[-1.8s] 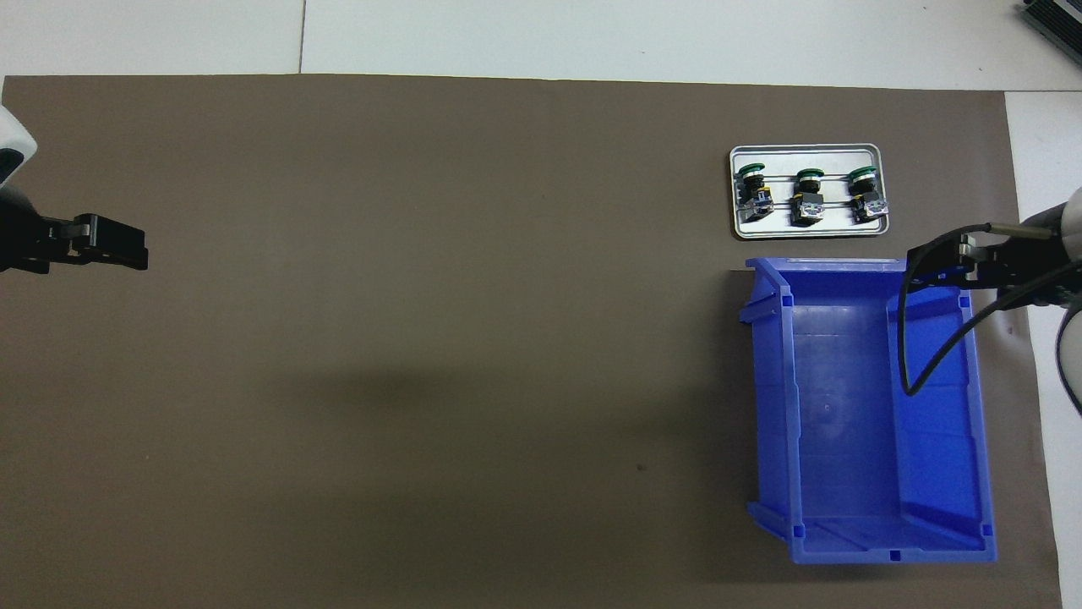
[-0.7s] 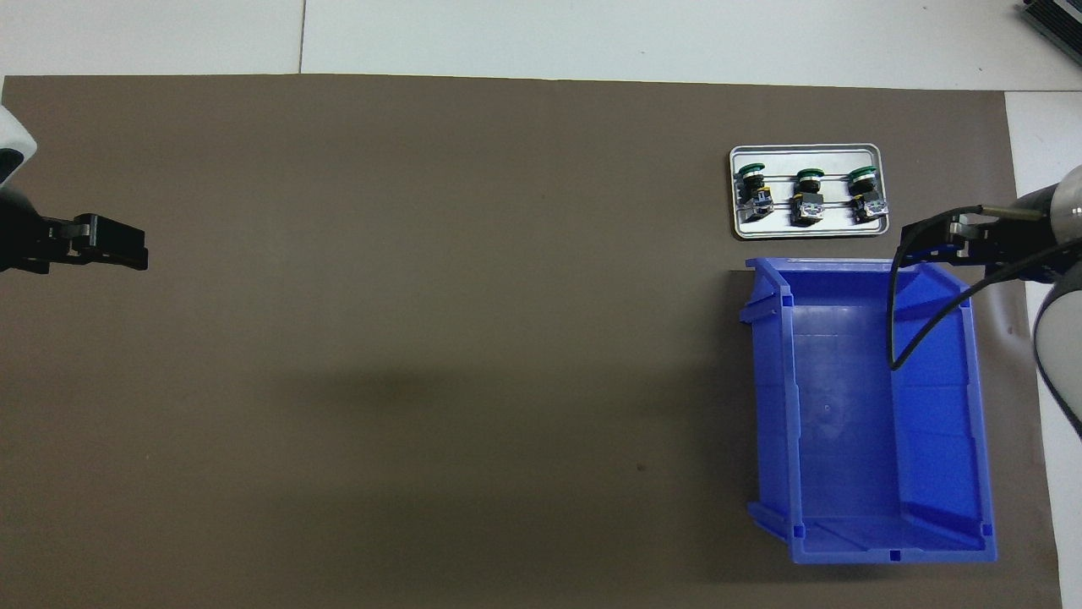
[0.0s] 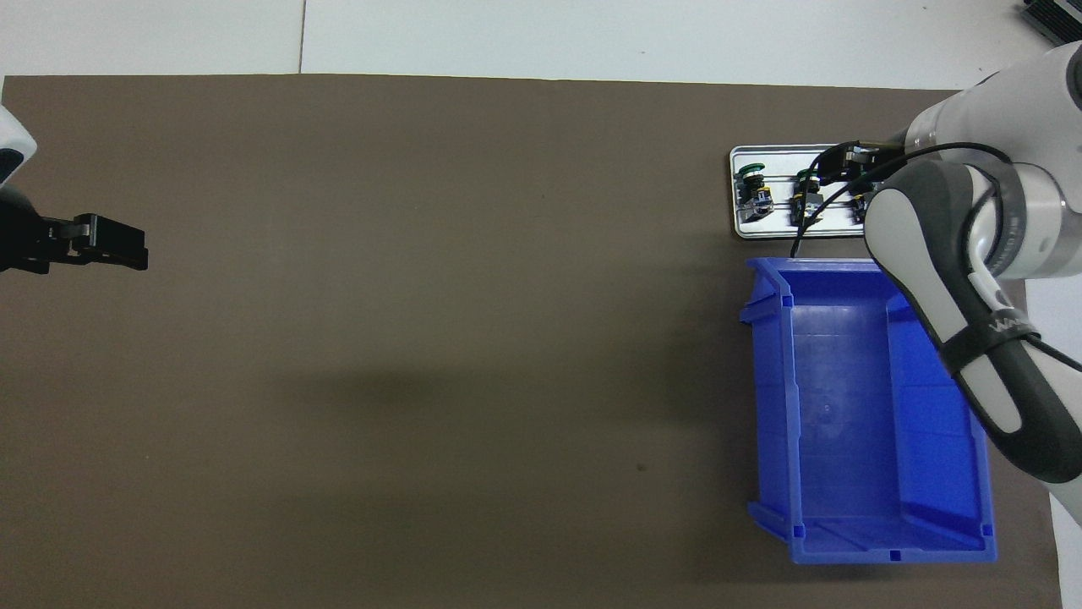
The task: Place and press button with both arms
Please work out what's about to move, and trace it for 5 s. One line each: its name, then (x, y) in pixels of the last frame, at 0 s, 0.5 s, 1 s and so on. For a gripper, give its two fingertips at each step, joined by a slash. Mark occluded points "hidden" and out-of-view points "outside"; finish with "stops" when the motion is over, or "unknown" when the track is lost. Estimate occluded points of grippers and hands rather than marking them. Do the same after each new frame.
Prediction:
green push button: (808, 196) (808, 196) (808, 196) (821, 189) (818, 179) hidden hidden hidden hidden hidden (456, 340)
robot's left gripper: (136, 257)/(42, 262) (136, 257)/(42, 262) (136, 257)/(42, 262) (136, 257)/(42, 262) (136, 257)/(42, 262) (136, 257)/(42, 262) (136, 257)/(42, 262) (140, 257)/(46, 261) (148, 259)/(56, 252) (168, 282)/(93, 244) (217, 330)/(179, 262)
robot's right gripper: (889, 186)/(827, 178) (848, 184)/(794, 178) (836, 201)/(787, 199) (832, 196)/(807, 195) (821, 200)/(794, 192) (644, 255)/(622, 235) (539, 299)/(529, 271) (458, 331)/(455, 303) (449, 343)/(446, 318) (457, 349)/(453, 303) (539, 320)/(522, 255)

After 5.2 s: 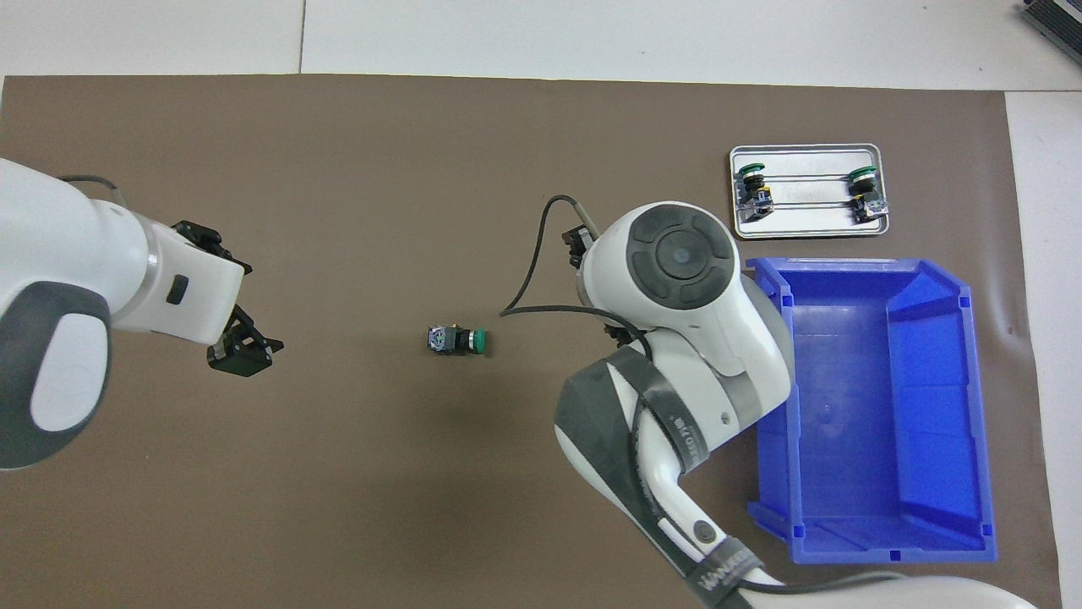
robot's left gripper: (264, 341)/(234, 271) (368, 333)/(349, 266) (417, 336)/(408, 270) (462, 357)/(453, 295) (468, 376)/(461, 317) (478, 381)/(469, 323) (483, 383)/(474, 326) stops
robot's right gripper: (601, 322)/(573, 259) (790, 301)/(729, 253) (951, 276)/(869, 258) (1005, 271)/(912, 263) (1000, 289)/(907, 282) (994, 292)/(902, 285) stops

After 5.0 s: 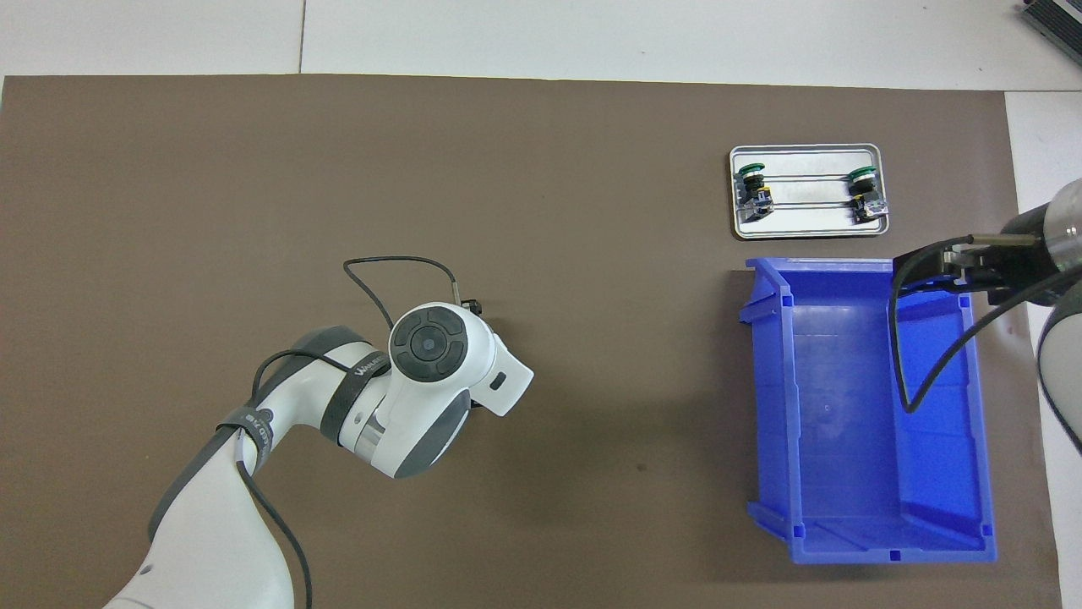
robot's left gripper: (487, 377)/(481, 329) (484, 370)/(479, 330) (474, 354)/(472, 332) (466, 344)/(465, 336) (464, 341)/(464, 336) (465, 333)/(464, 328) (467, 324)/(466, 319) (462, 311)/(460, 306) (466, 307)/(464, 302) (461, 300)/(460, 295) (457, 289)/(455, 284)

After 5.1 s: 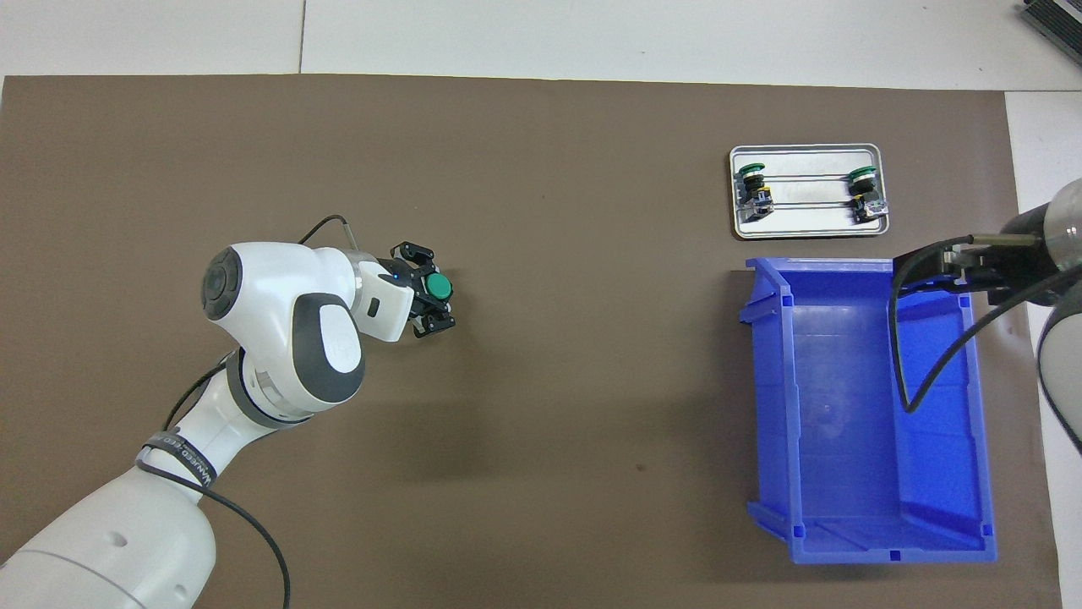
green push button: (436, 293) (423, 294) (428, 302) (433, 310) (427, 312) (410, 312) stops
robot's left gripper: (453, 289)/(452, 284) (444, 291)/(443, 286) (452, 300)/(450, 293) (454, 317)/(452, 307) (449, 317)/(447, 306) (432, 319)/(430, 308) stops

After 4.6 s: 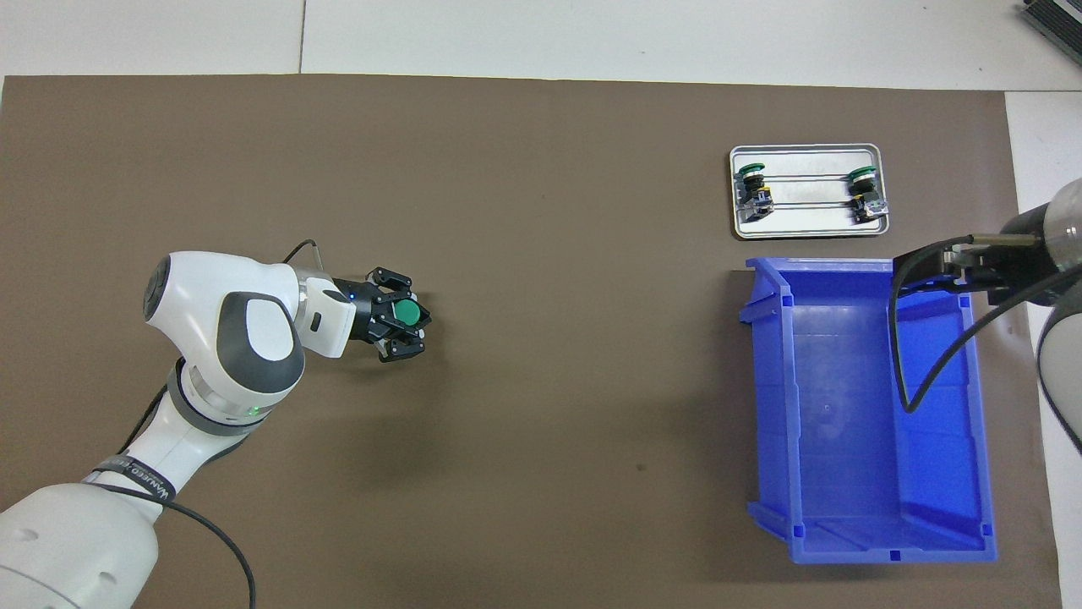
robot's left gripper: (431, 318)/(430, 313) (434, 320)/(433, 315) (434, 322)/(433, 317) (428, 324)/(425, 312) (426, 331)/(420, 304) (424, 341)/(414, 294) (424, 339)/(412, 288) (425, 327)/(406, 275) (419, 307)/(392, 269) (422, 324)/(402, 310) (376, 338)/(375, 338)

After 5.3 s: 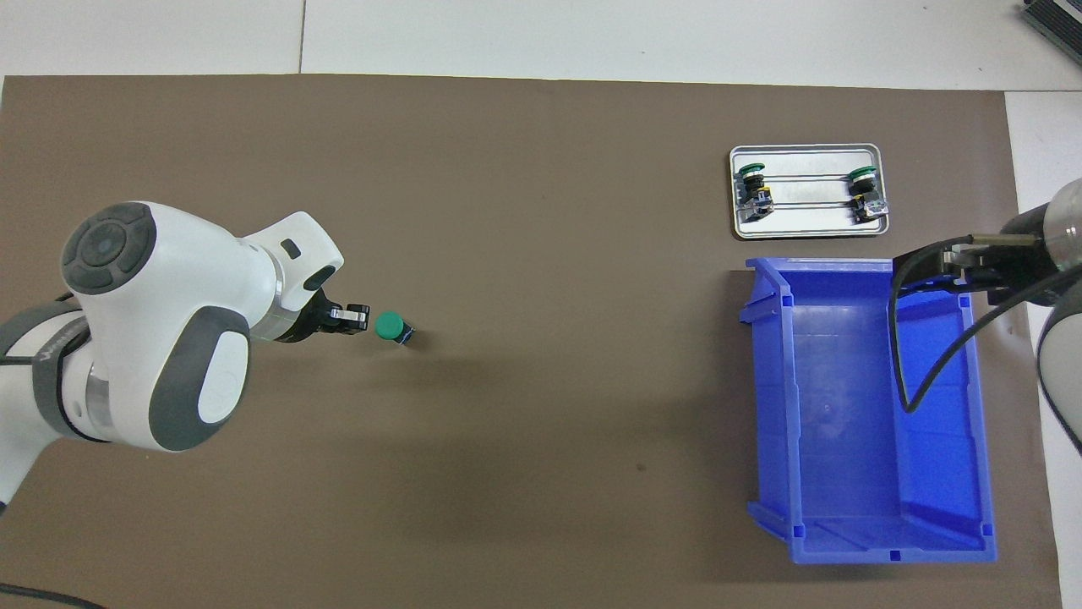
robot's left gripper: (352, 323)/(351, 323) (354, 308)/(354, 308) (378, 322)/(377, 322) (380, 310)/(380, 310) (384, 307)/(384, 307) (384, 307)/(383, 307) (383, 309)/(382, 309) (373, 311)/(372, 311) (252, 292)/(251, 292) (158, 267)/(127, 262) (148, 254)/(62, 240)

